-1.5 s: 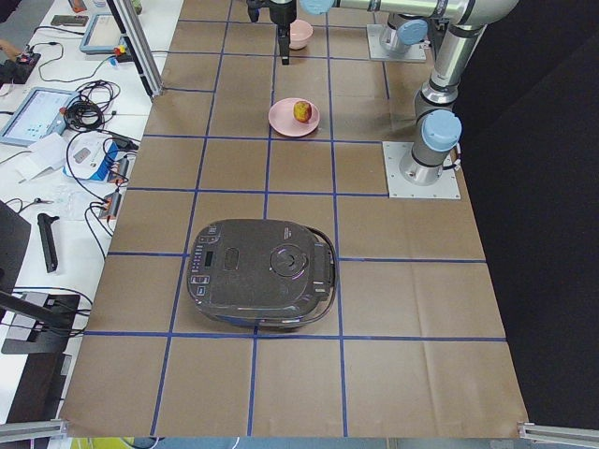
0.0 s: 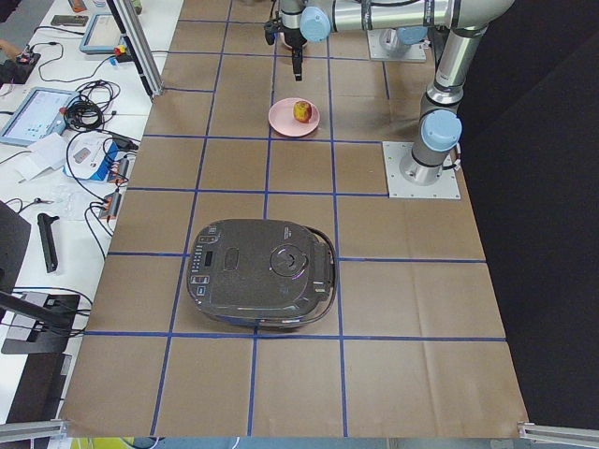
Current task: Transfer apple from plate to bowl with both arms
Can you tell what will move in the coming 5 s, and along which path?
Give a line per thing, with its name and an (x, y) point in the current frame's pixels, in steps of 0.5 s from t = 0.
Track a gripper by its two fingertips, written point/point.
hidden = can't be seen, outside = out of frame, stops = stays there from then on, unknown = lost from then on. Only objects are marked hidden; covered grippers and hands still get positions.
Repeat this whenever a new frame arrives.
red-yellow apple: (302, 111) (302, 111) (302, 111) (301, 109) (300, 104) (294, 90) (292, 79) (289, 68) (287, 60) (285, 54) (283, 49)
pink bowl: hidden (296, 34) (296, 34) (293, 34) (288, 34) (283, 36) (284, 45) (286, 54) stops
right gripper: (299, 80)/(299, 73) (300, 103)/(301, 95) (298, 112)/(303, 104) (296, 114)/(304, 106) (295, 109)/(302, 101) (289, 94)/(297, 86) (289, 85)/(293, 76) (288, 75)/(290, 66) (288, 67)/(287, 58) (287, 61)/(284, 52) (285, 55)/(281, 47)
left gripper: outside (281, 11)/(280, 5) (288, 23)/(287, 17) (289, 28)/(289, 22) (286, 26)/(286, 22) (283, 27)/(283, 23) outside outside outside outside outside

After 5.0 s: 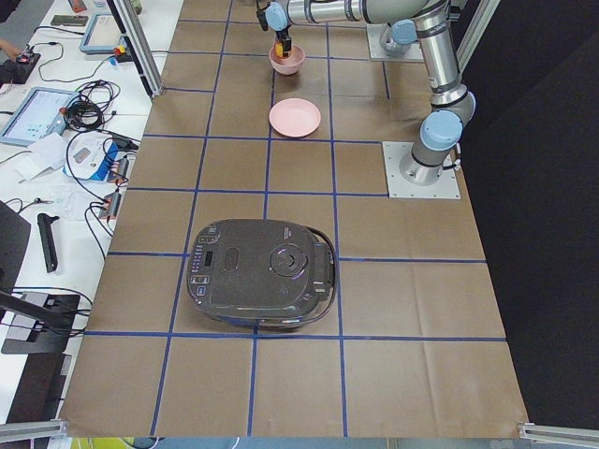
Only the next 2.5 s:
right gripper: (285, 55)/(281, 47) (286, 51)/(282, 43) (286, 47)/(284, 40) (289, 49)/(287, 42) (293, 56)/(293, 49) (297, 62)/(297, 54)

